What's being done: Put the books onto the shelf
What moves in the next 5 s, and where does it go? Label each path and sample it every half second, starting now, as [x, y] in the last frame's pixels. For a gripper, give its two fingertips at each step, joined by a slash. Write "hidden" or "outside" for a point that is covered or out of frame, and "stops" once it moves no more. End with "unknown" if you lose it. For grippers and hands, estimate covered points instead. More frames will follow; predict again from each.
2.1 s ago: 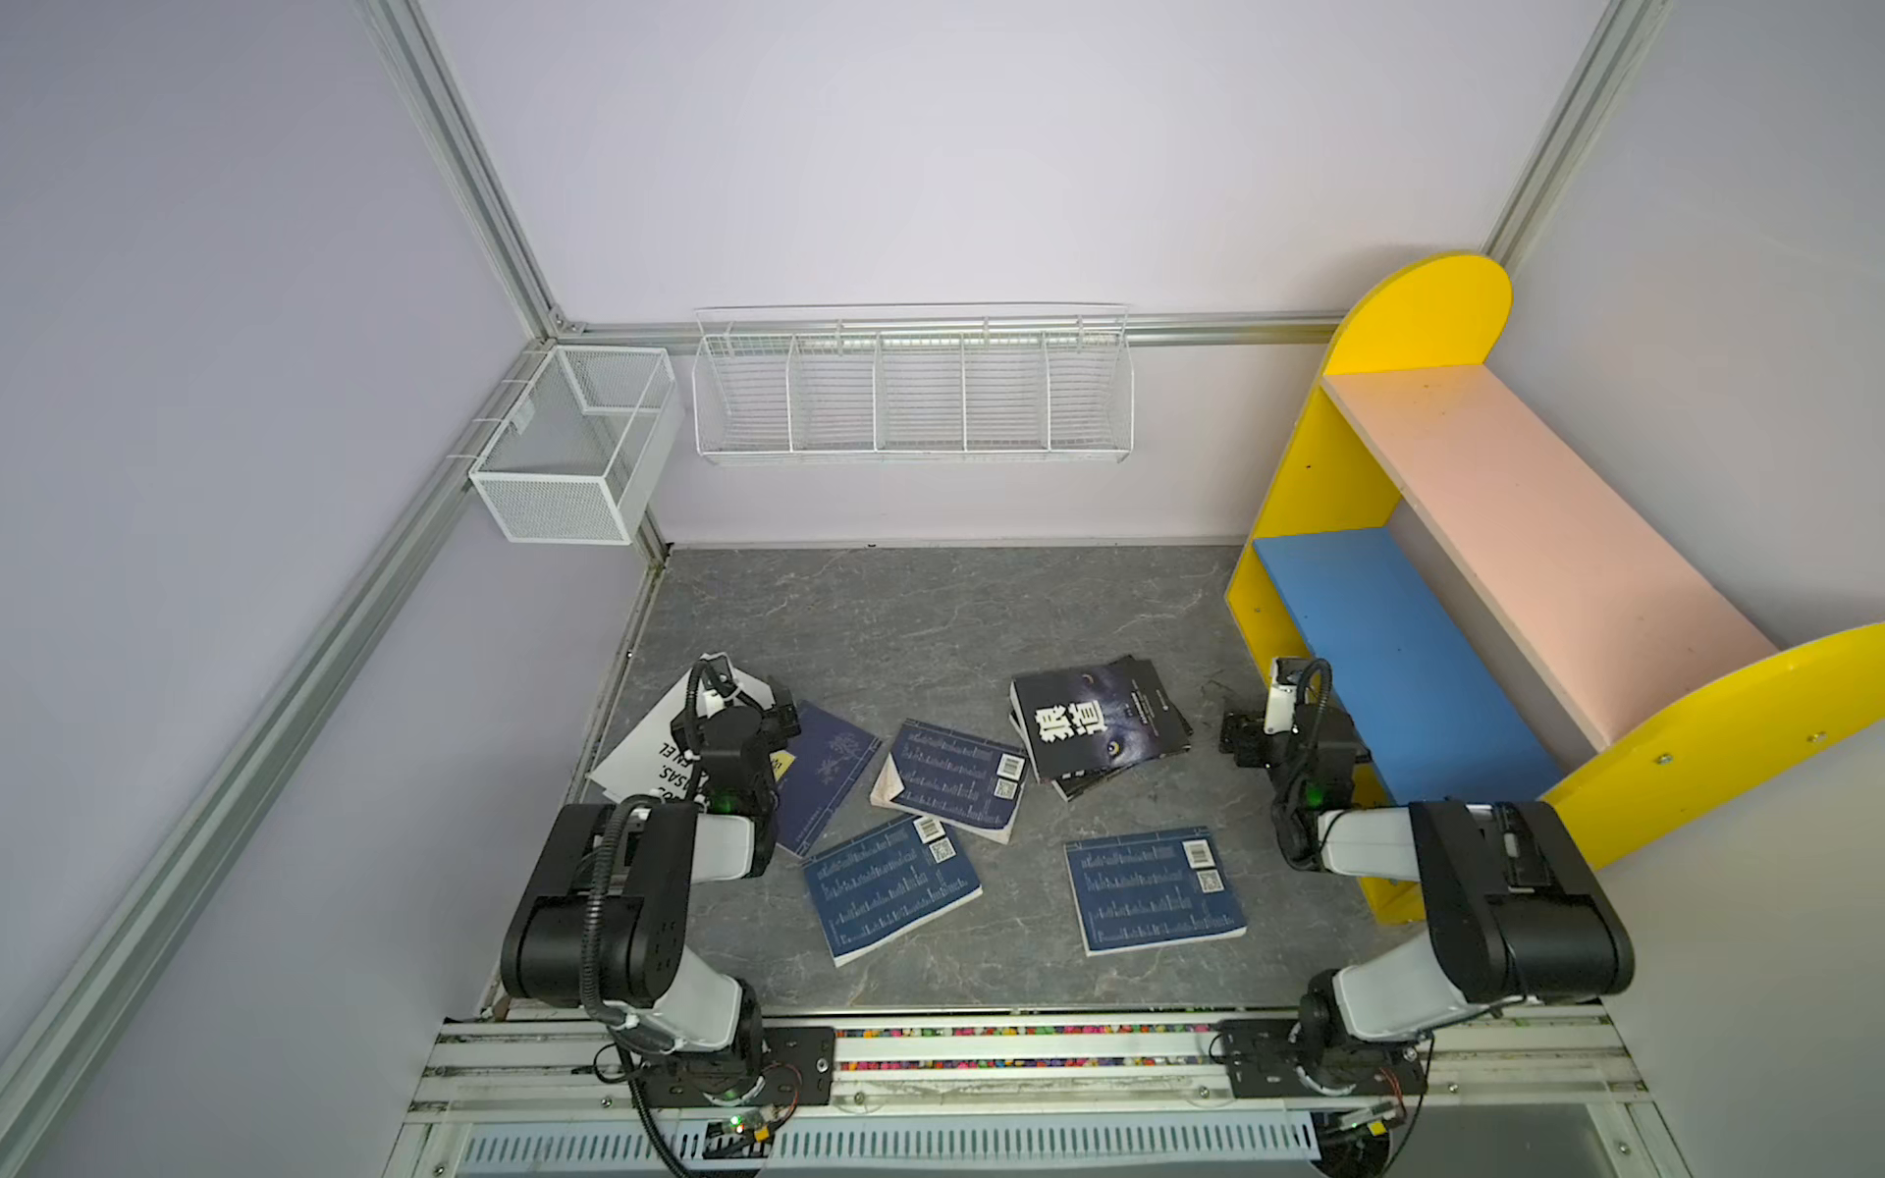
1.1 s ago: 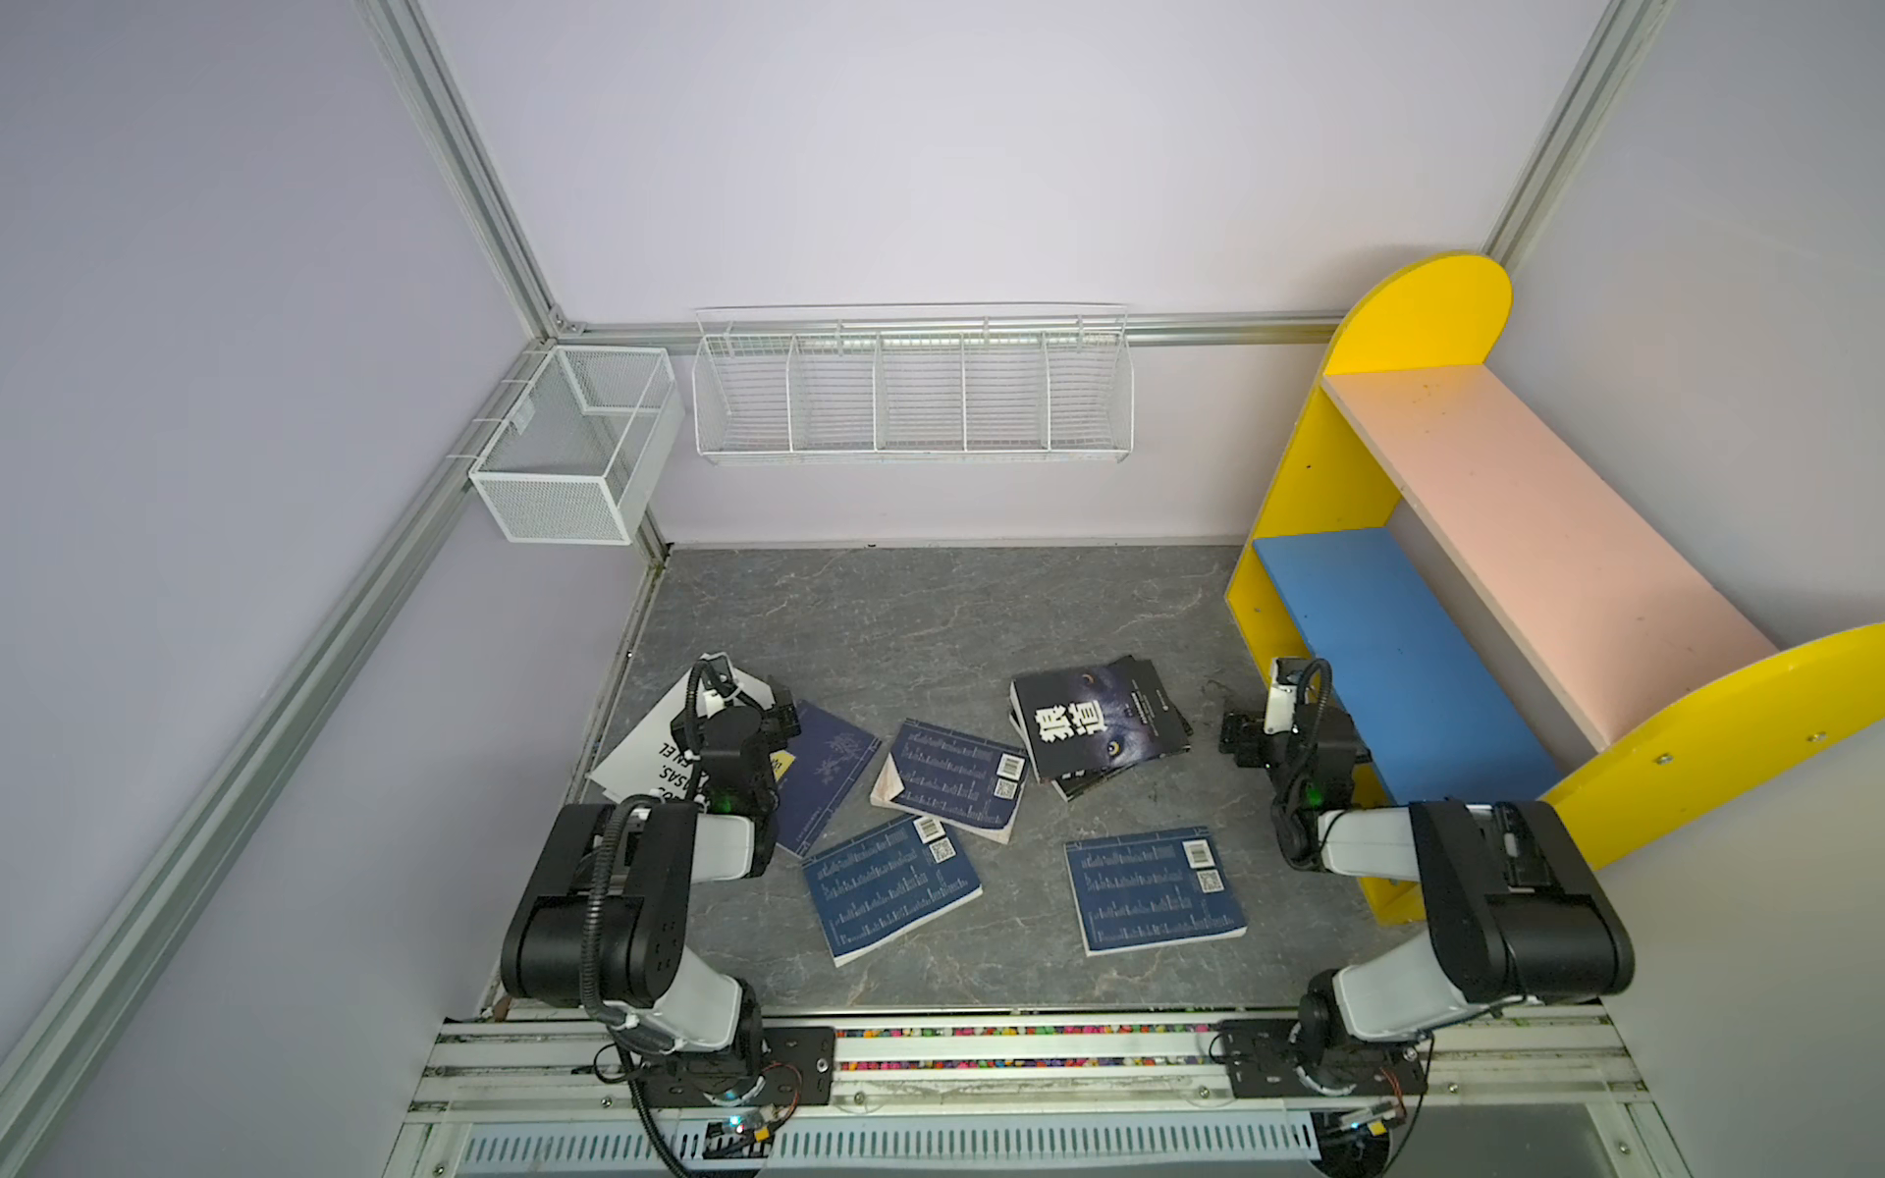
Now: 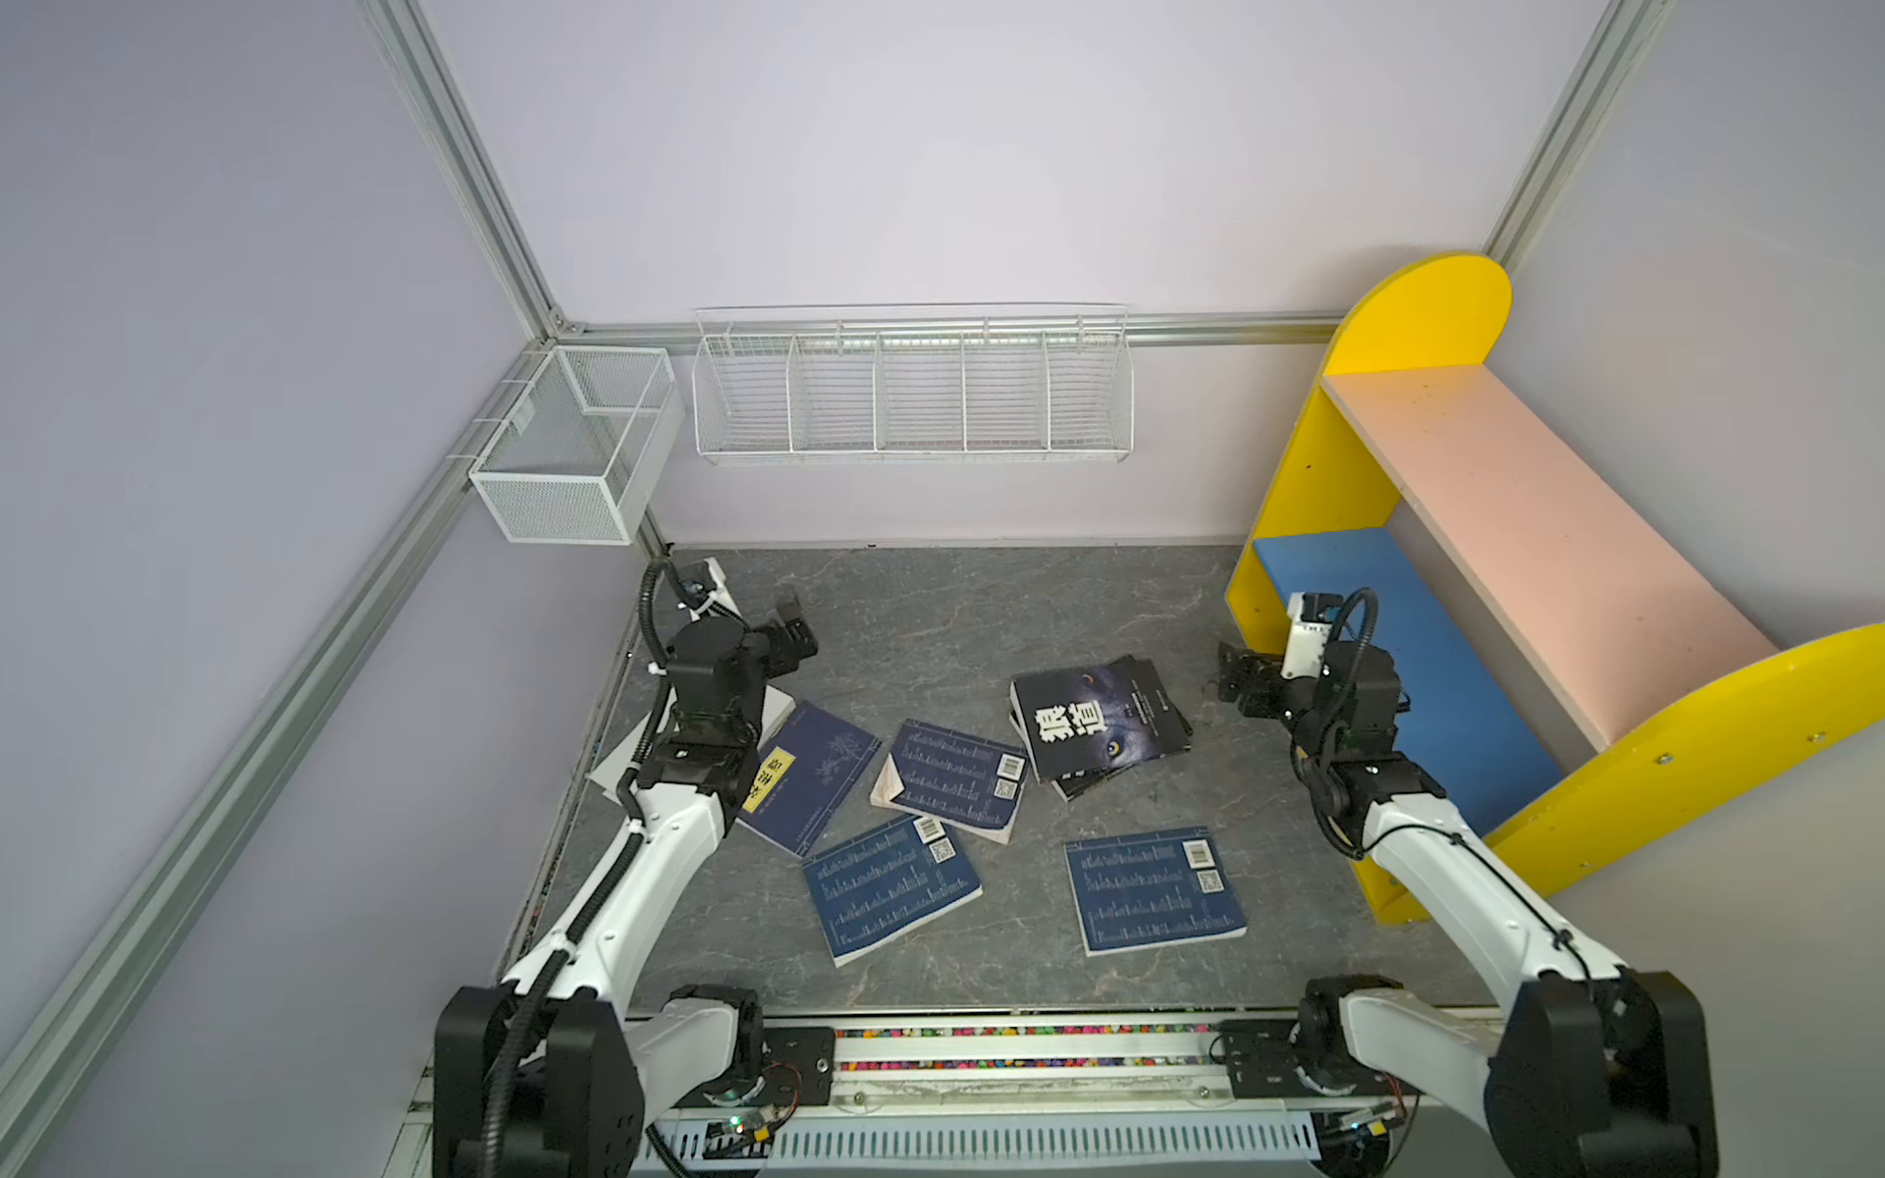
dark book with wolf eye cover: [1087, 719] [1087, 719] [1087, 719] [1087, 719] [1087, 719] [1090, 716] [1087, 703] [1077, 698] [1070, 695] [1053, 672] [1031, 618]
robot's left gripper: [717, 619]/[795, 595] [957, 791]/[1013, 762] [976, 771]/[1024, 734] [1022, 757]/[1070, 738] [1029, 761]/[1079, 745] [1038, 758]/[1086, 742] [1042, 729]/[1086, 711] [1046, 723]/[1076, 708] [1045, 729]/[1052, 725] [1011, 704]/[1019, 701] [975, 656]/[979, 655]
robot's right gripper: [1220, 645]/[1283, 651] [1094, 759]/[1145, 765] [1093, 788]/[1149, 798] [1120, 720]/[1185, 725] [1123, 702]/[1184, 706] [1109, 706]/[1168, 711] [1101, 702]/[1151, 709] [1092, 703]/[1137, 709] [1091, 702]/[1136, 709] [1097, 675]/[1136, 684] [1106, 673]/[1121, 677]

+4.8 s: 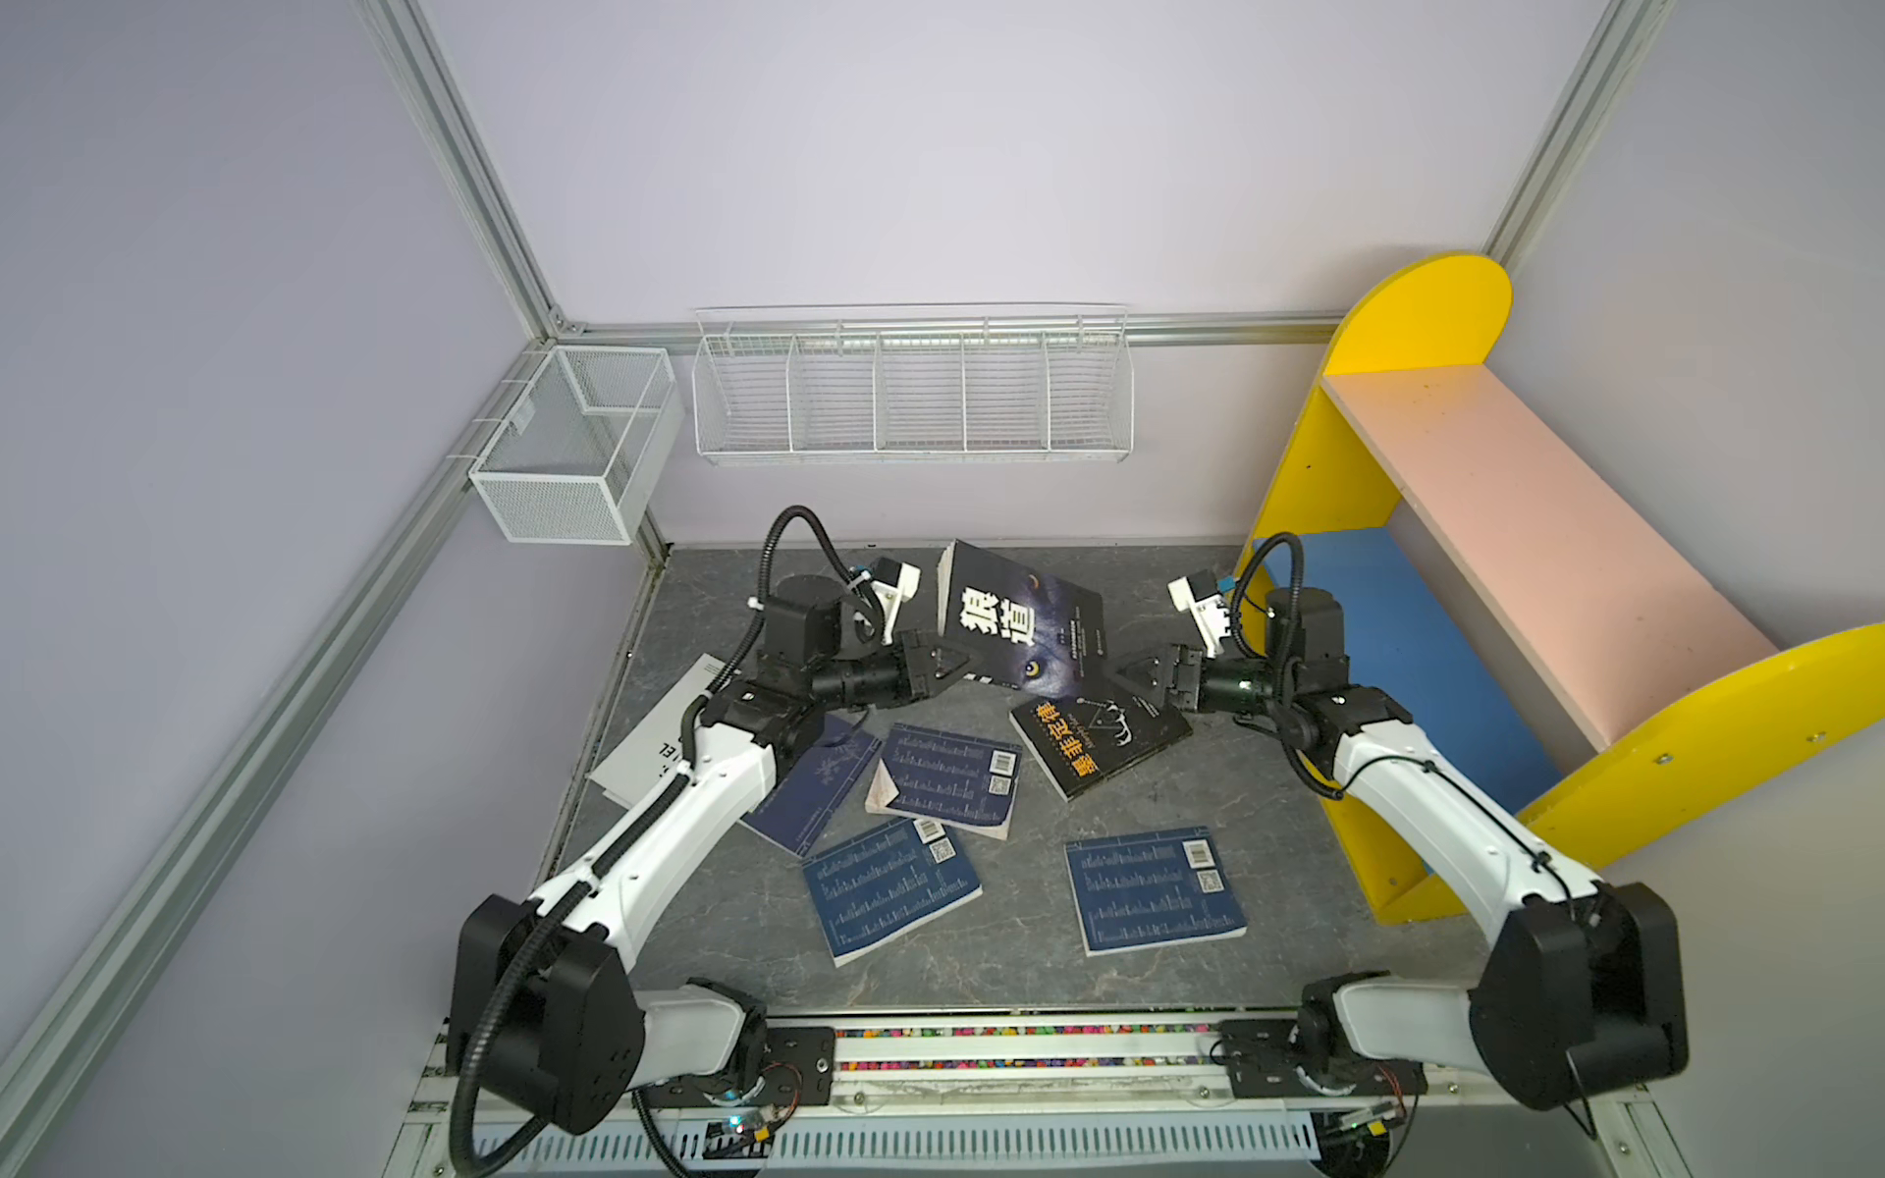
dark book with wolf eye cover: [1022, 624] [1046, 610] [1065, 610] [1076, 584] [1099, 570] [1111, 572] [1112, 569] [1103, 556] [1099, 553] [1104, 558] [1147, 565]
robot's left gripper: [975, 660]/[981, 658] [977, 652]/[980, 652] [979, 651]/[979, 652] [988, 623]/[988, 624] [927, 569]/[967, 553] [956, 641]/[993, 606] [1045, 592]/[1063, 558] [1062, 571]/[1065, 565] [1052, 562]/[1053, 556] [1053, 573]/[1054, 567] [1048, 579]/[1049, 571]
robot's right gripper: [1103, 670]/[1126, 674] [1115, 664]/[1119, 664] [1133, 665]/[1130, 664] [1138, 641]/[1137, 641] [1138, 611]/[1139, 615] [1153, 613]/[1155, 618] [1135, 609]/[1137, 614] [1126, 604]/[1126, 609] [1124, 610]/[1126, 630] [1119, 609]/[1121, 624] [1123, 606]/[1123, 611]

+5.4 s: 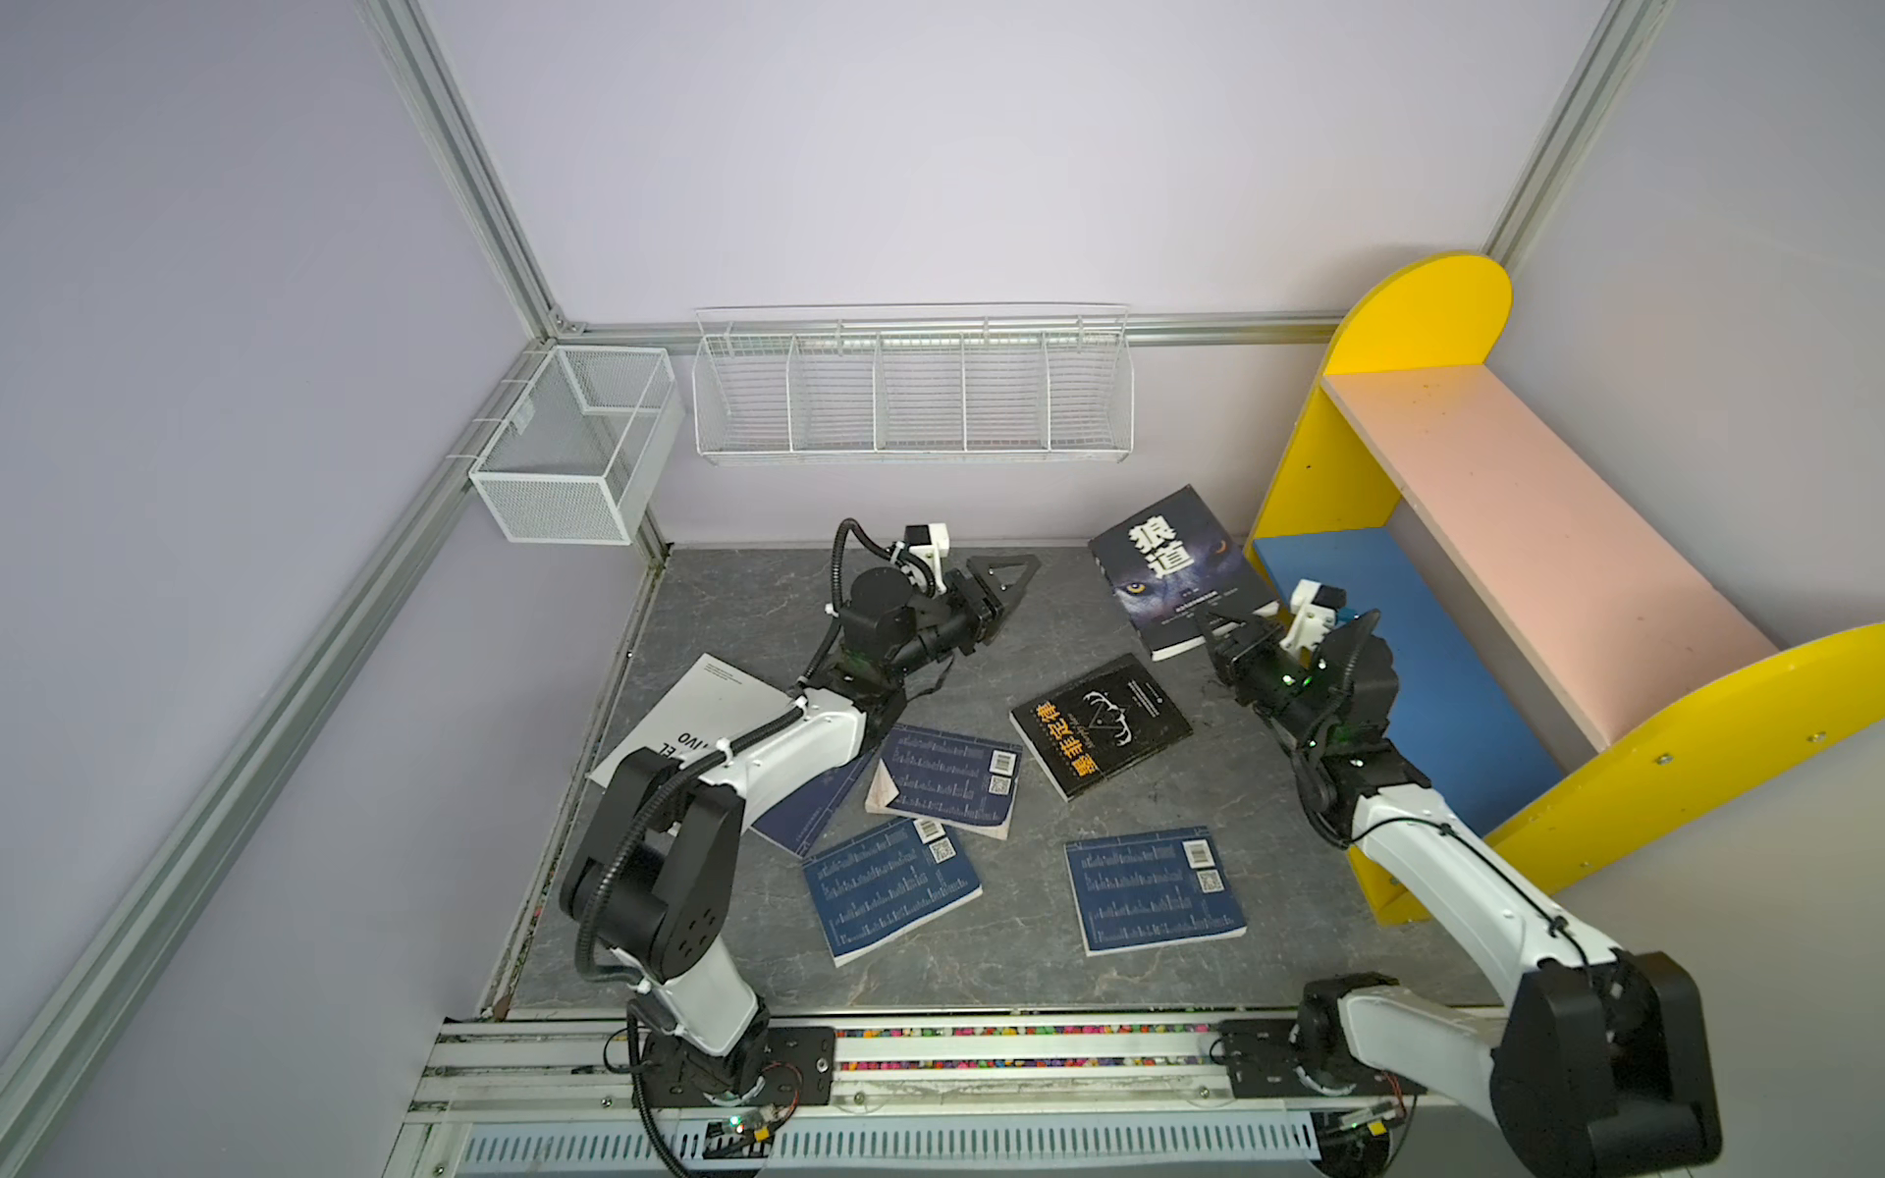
dark book with wolf eye cover: [1181, 571] [1299, 577] [1319, 583] [1342, 580] [1360, 578] [1358, 580] [1343, 582] stops
robot's left gripper: [1026, 590]/[1039, 564] [993, 623]/[1017, 599] [992, 634]/[1015, 610] [991, 638]/[1014, 614] [995, 656]/[1017, 630] [1005, 648]/[1023, 621] stops
robot's right gripper: [1196, 607]/[1197, 613] [1305, 613]/[1306, 620] [1326, 614]/[1328, 622] [1333, 604]/[1335, 612] [1372, 610]/[1373, 618] [1363, 618]/[1364, 626] [1344, 616]/[1346, 624] [1355, 619]/[1356, 627] [1352, 621]/[1352, 629] [1366, 622]/[1367, 632] [1367, 621]/[1368, 629]

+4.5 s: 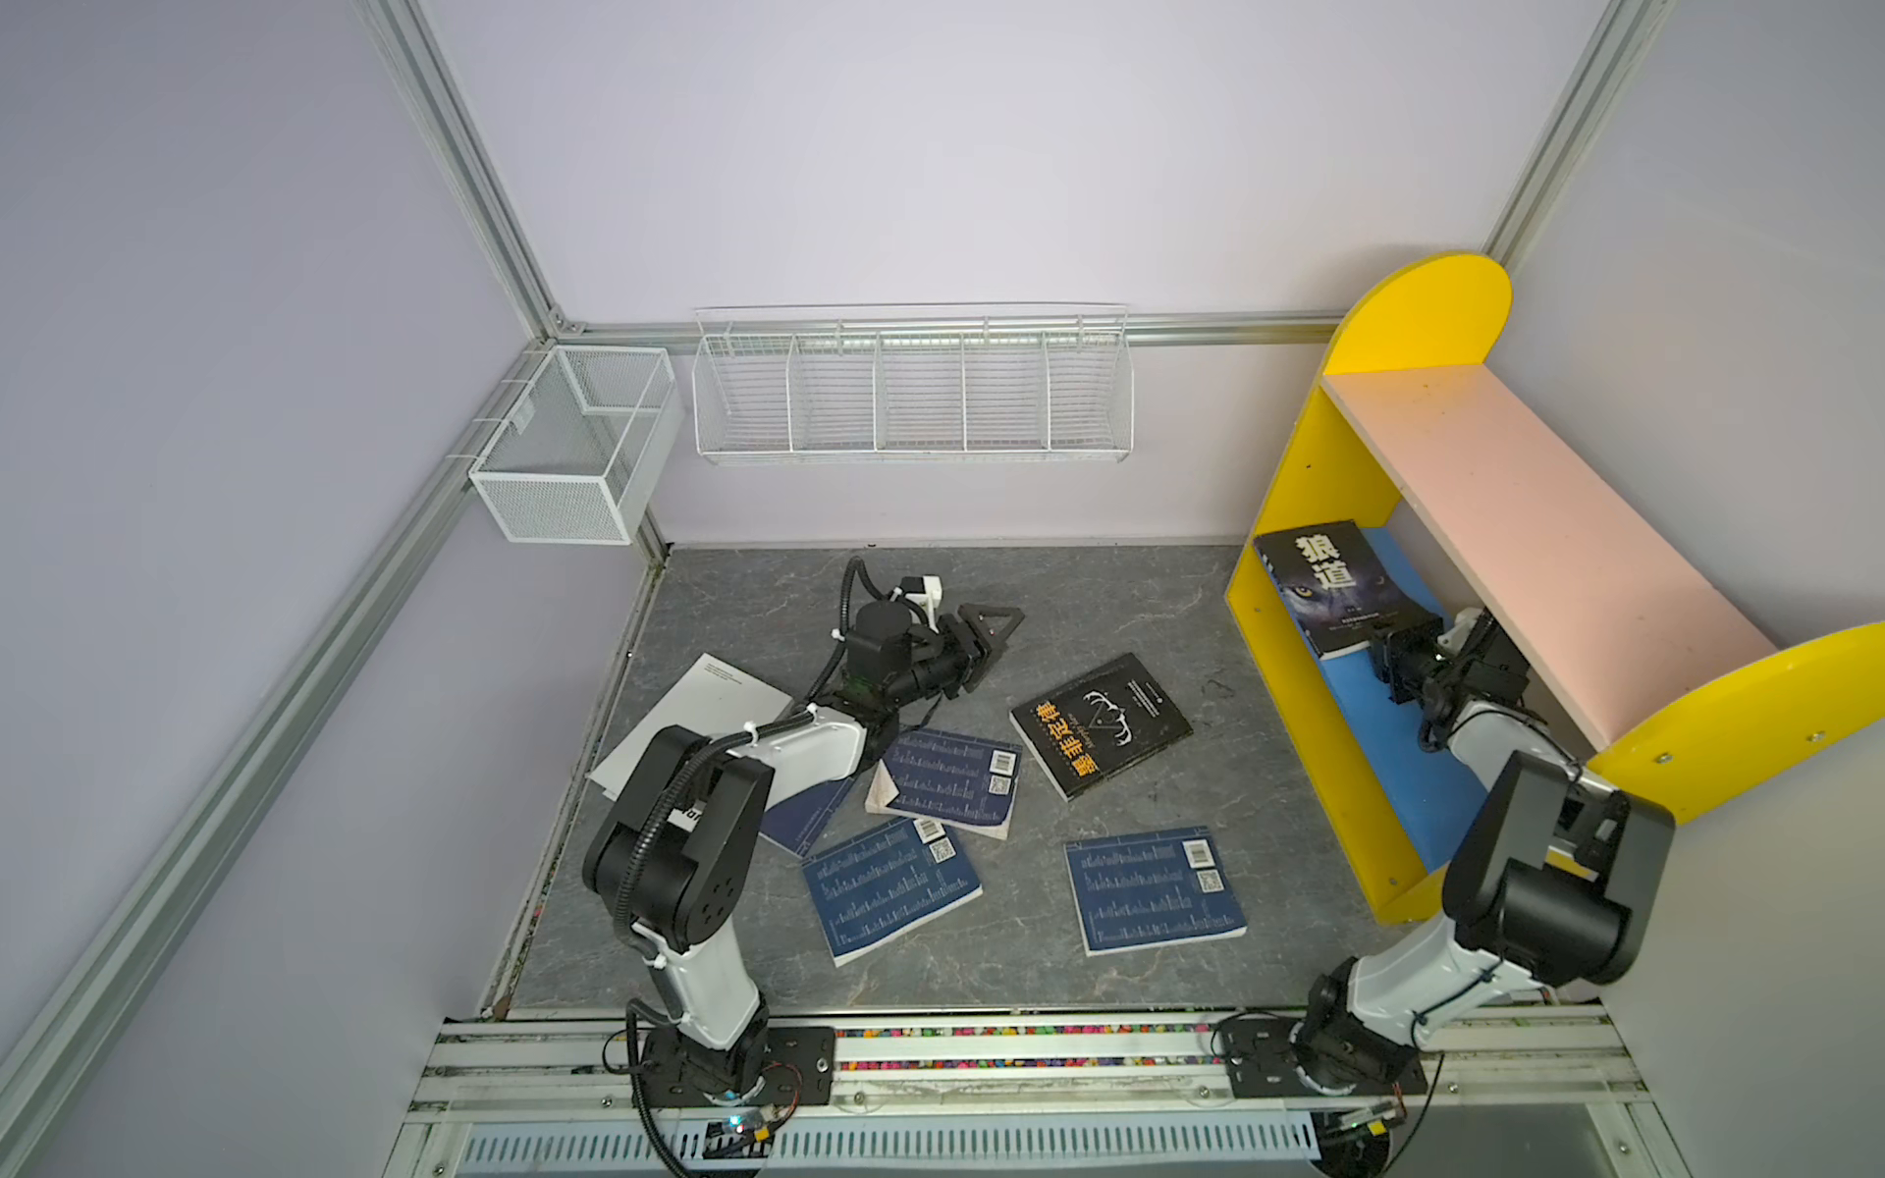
robot's left gripper: [1008, 645]/[1023, 617] [1008, 647]/[1023, 619] [1008, 648]/[1022, 620] [1007, 656]/[1019, 628] [1005, 664]/[1016, 635] [1001, 665]/[1015, 637] [982, 690]/[1008, 664] [984, 741]/[1024, 720] [1010, 751]/[1050, 729] [1029, 740]/[1064, 719] [1060, 716]/[1082, 703]
robot's right gripper: [1366, 622]/[1367, 632] [1367, 621]/[1368, 629] [1371, 605]/[1374, 631] [1369, 607]/[1374, 636] [1379, 609]/[1391, 649] [1351, 615]/[1365, 657] [1262, 621]/[1283, 659] [1163, 662]/[1214, 683] [1142, 694]/[1190, 709] [1137, 702]/[1174, 715] [1136, 709]/[1169, 723]

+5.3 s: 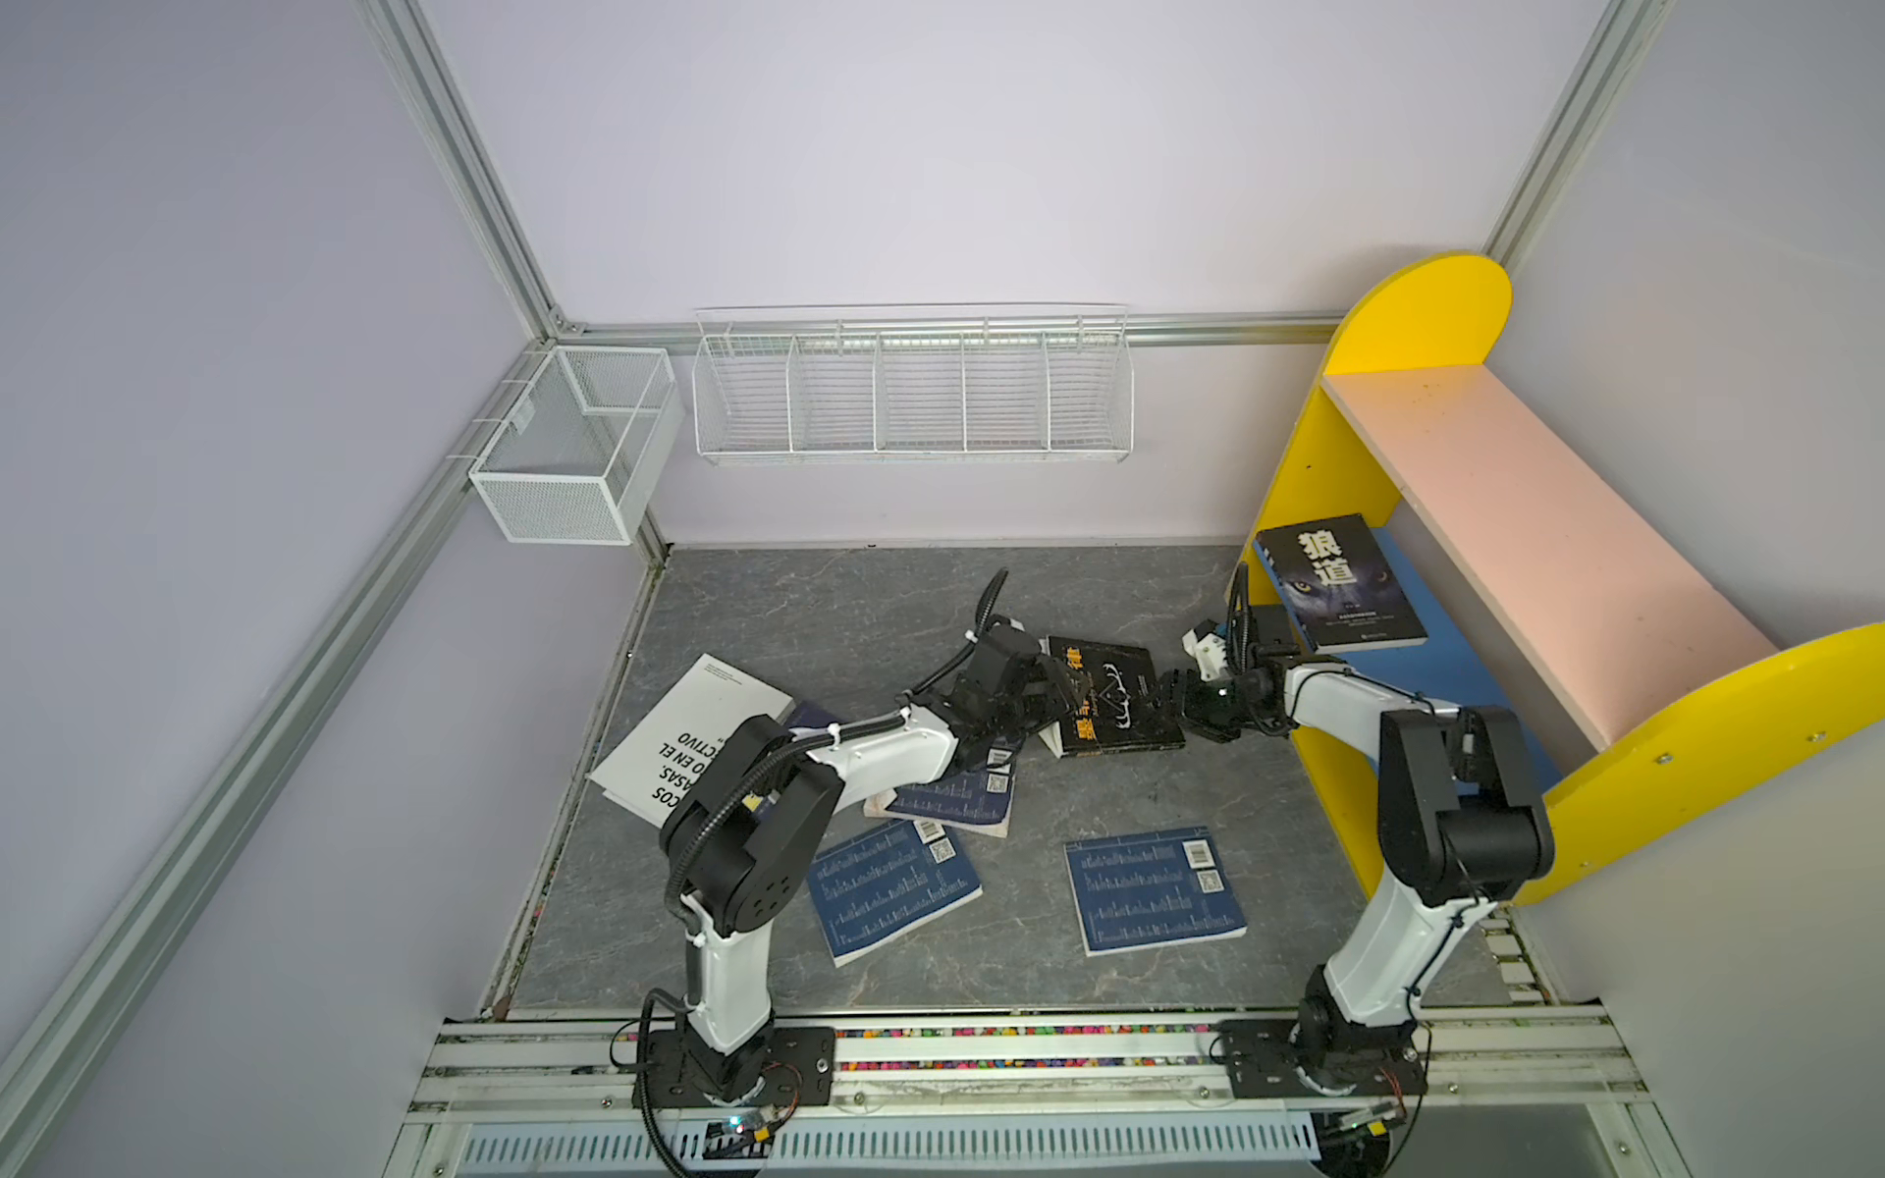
black book with orange title: [1110, 698] [1115, 693] [1108, 696] [1079, 694] [1013, 733] [1012, 763] [1010, 792] [1005, 794] [1006, 767] [1014, 724] [1023, 685]
robot's left gripper: [1063, 700]/[1091, 683] [1074, 675]/[1087, 667] [1071, 678]/[1074, 676] [1049, 655]/[1052, 654] [964, 740]/[968, 739] [892, 830]/[934, 802] [925, 842]/[967, 813] [938, 827]/[968, 806] [947, 807]/[956, 799] [964, 769]/[972, 765] [960, 690]/[966, 687]
robot's right gripper: [1138, 708]/[1172, 722] [1137, 708]/[1170, 722] [1132, 705]/[1168, 723] [1121, 682]/[1153, 704] [1071, 707]/[1102, 724] [1039, 745]/[1076, 754] [1049, 774]/[1081, 778] [1046, 772]/[1074, 776] [1037, 770]/[1062, 774] [1044, 734]/[1082, 755] [1083, 689]/[1097, 703]

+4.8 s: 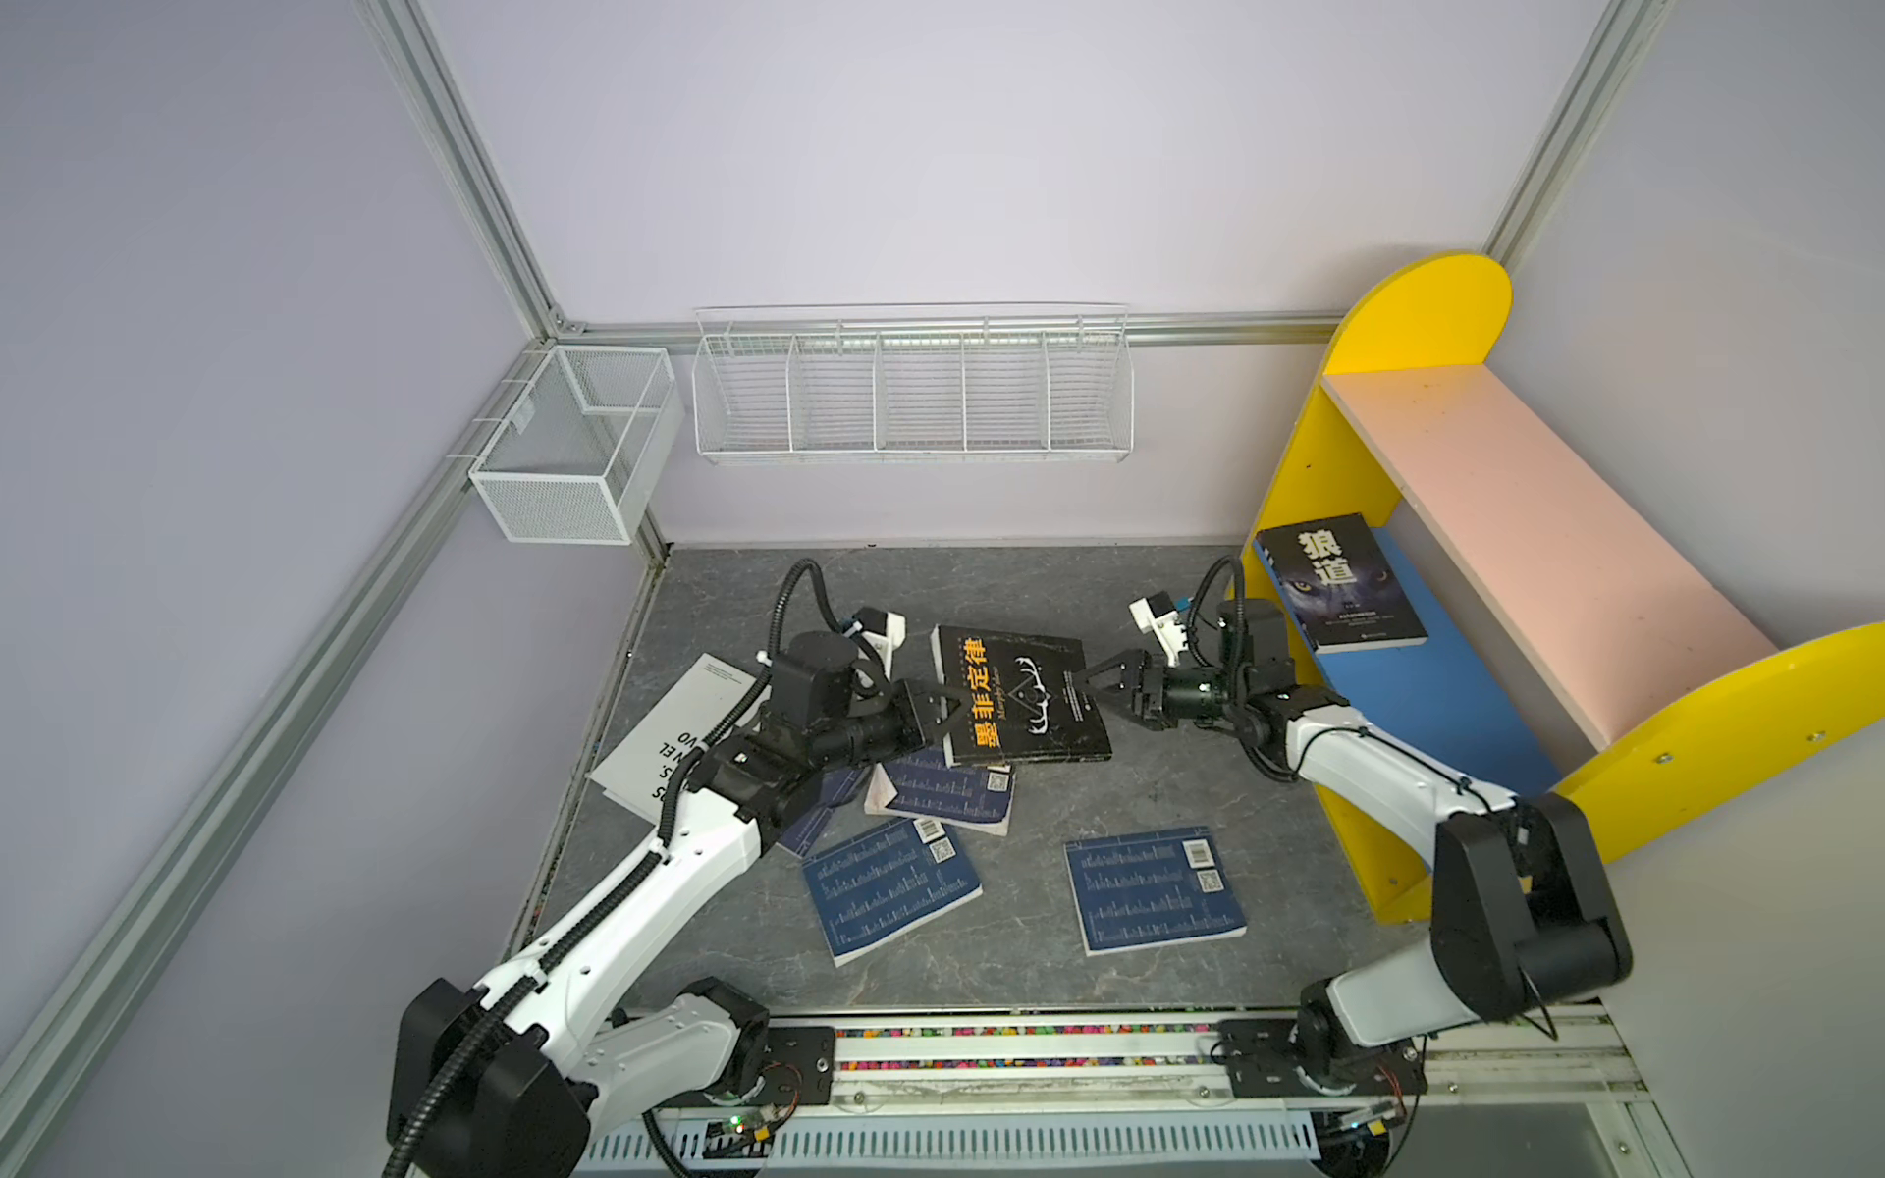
black book with orange title: [1019, 698] [1030, 666] [1056, 647] [1062, 640] [1065, 637] [1094, 633] [1172, 621] [1296, 583] [1361, 580] stops
robot's left gripper: [963, 704]/[970, 701] [958, 664]/[962, 662] [978, 654]/[980, 651] [984, 639]/[984, 637] [986, 639]/[986, 636] [1004, 619]/[1007, 615] [916, 623]/[953, 611] [902, 681]/[940, 665] [911, 679]/[947, 662] stops
robot's right gripper: [1073, 683]/[1092, 699] [1087, 699]/[1099, 714] [1103, 686]/[1102, 692] [1116, 684]/[1114, 687] [1114, 680]/[1111, 684] [1124, 679]/[1124, 682] [1188, 643]/[1190, 650] [1294, 608]/[1295, 616] [1352, 611]/[1354, 620] [1356, 593]/[1357, 602] [1337, 586]/[1338, 594]

